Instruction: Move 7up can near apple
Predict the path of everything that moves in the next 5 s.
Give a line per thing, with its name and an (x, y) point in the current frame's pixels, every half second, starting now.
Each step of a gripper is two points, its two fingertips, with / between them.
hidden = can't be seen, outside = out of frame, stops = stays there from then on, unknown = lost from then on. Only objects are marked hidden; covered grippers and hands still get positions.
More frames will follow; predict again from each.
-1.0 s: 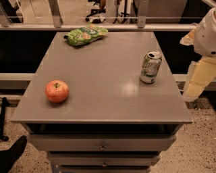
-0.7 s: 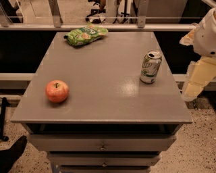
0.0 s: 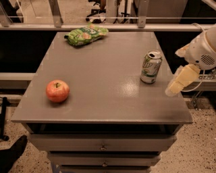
7up can: (151, 67) (151, 67) (151, 67) (151, 67) (151, 66) (151, 60) (153, 52) (140, 56) (119, 59) (99, 67) (88, 75)
robot gripper: (169, 93)/(176, 53) (160, 86)/(174, 54) (152, 80)/(170, 53) (144, 73)/(159, 54) (141, 66)/(148, 56) (142, 59)/(149, 50) (144, 51)/(151, 41) (131, 55)/(138, 44) (110, 58)/(117, 47) (90, 68)/(98, 56) (79, 76)/(87, 64)

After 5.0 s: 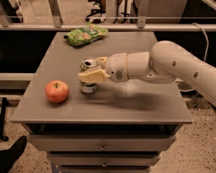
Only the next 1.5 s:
7up can: (88, 75) (81, 76) (79, 77) (79, 77)
robot gripper: (79, 76)/(87, 64) (71, 78)/(80, 64) (69, 84)/(82, 60) (69, 90)/(85, 56)

